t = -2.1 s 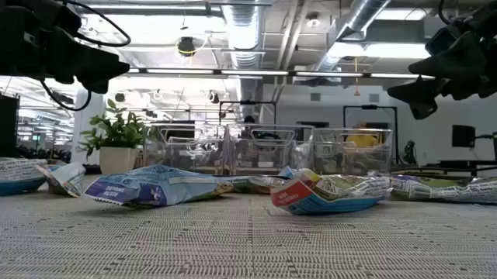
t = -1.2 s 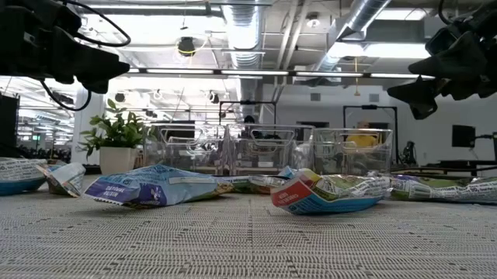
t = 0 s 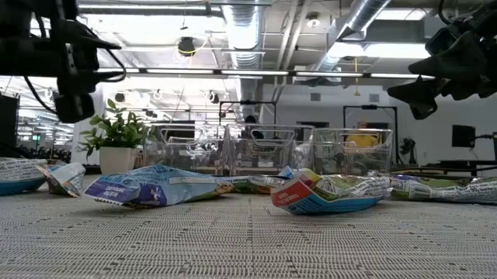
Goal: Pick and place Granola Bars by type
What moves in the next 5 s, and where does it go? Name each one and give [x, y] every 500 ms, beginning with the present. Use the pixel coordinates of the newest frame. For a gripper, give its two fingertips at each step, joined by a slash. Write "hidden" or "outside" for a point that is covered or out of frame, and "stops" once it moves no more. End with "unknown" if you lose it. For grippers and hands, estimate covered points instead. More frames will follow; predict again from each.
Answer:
green and brown granola bar: [253, 184] [253, 184] [253, 184] [253, 184] [253, 184] [253, 184] [253, 184] [253, 184] [253, 184] [251, 180] [267, 143]
robot's left gripper: [123, 74]/[121, 53] [117, 71]/[117, 51] [135, 60]/[133, 49] [137, 58]/[123, 50] [155, 71]/[143, 66] [240, 104]/[236, 105] [247, 128]/[238, 126] [236, 172]/[224, 176] [246, 180]/[235, 185] [243, 182]/[241, 183] [257, 160]/[257, 160]

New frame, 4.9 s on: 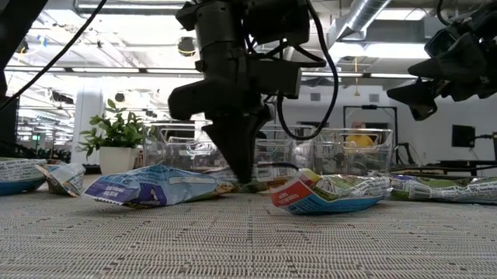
green and brown granola bar: [252, 177] [310, 50] hidden hidden [273, 49] [265, 91] [257, 133] [260, 149] [264, 165] [266, 174] [266, 174]
robot's left gripper: [246, 180]/[245, 180] [311, 46]/[311, 46] outside outside [272, 43]/[272, 43] [271, 73]/[271, 73] [260, 132]/[260, 132] [265, 132]/[268, 131] [280, 108]/[286, 106] [310, 24]/[317, 18] [323, 12]/[329, 4]

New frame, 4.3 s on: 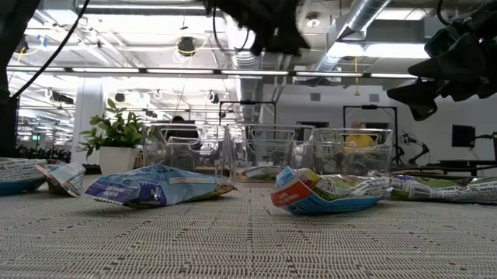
robot's left gripper: [303, 54]/[310, 48] [314, 24]/[320, 18] outside [318, 16]/[317, 6] [281, 113]/[263, 126] [289, 116]/[277, 129] [241, 149]/[247, 145] [177, 143]/[189, 122] [158, 140]/[168, 121] [168, 140]/[183, 127] [166, 164]/[184, 151]

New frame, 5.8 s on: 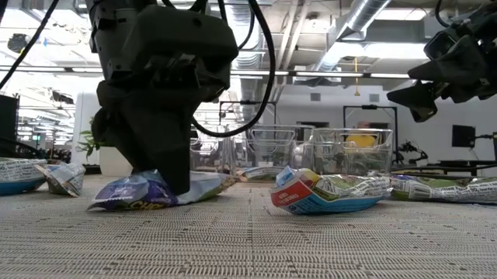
blue and purple granola bar: [161, 190] [179, 179] hidden hidden hidden [309, 68] [317, 74] [326, 90] [334, 110] [337, 134] [340, 158]
robot's left gripper: [167, 196]/[179, 193] [197, 184]/[198, 183] outside outside [369, 1]/outside [313, 69]/[315, 66] [320, 68]/[322, 66] [332, 96]/[333, 96] [337, 101]/[338, 101] [335, 103]/[339, 104] [340, 93]/[346, 91]

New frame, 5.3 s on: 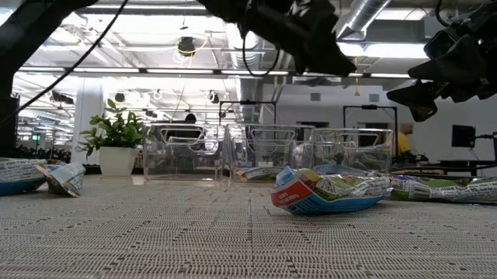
light blue granola bar: [289, 179] [289, 179] [289, 179] [289, 179] [289, 179] [289, 179] [289, 180] [282, 181] [312, 136] [336, 84] [340, 51]
robot's left gripper: [350, 73]/[356, 69] [365, 30]/[368, 16] [361, 29]/[370, 8] [282, 89]/[301, 81] [265, 100]/[284, 94] [274, 164]/[295, 163] [273, 184]/[294, 184] [278, 188]/[287, 189] [301, 167]/[306, 167] [341, 77]/[345, 76] [342, 51]/[345, 50]

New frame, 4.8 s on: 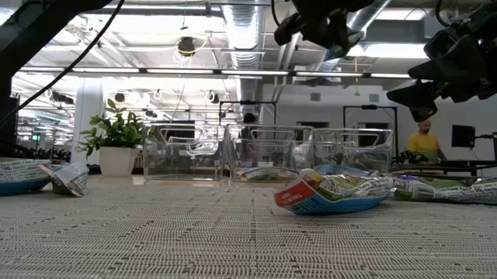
light blue granola bar: [343, 47] [334, 57] [308, 80] [315, 78] [332, 84] [333, 86] [332, 89] [338, 97] [343, 125] [348, 153] [351, 170]
robot's left gripper: [342, 51]/[346, 50] [332, 63]/[336, 62] [304, 85]/[307, 85] [315, 82]/[318, 81] [343, 86]/[345, 84] [340, 90]/[342, 88] [336, 93]/[346, 85] [338, 96]/[348, 86] [343, 120]/[354, 112] [364, 90]/[373, 80] [382, 62]/[388, 52]

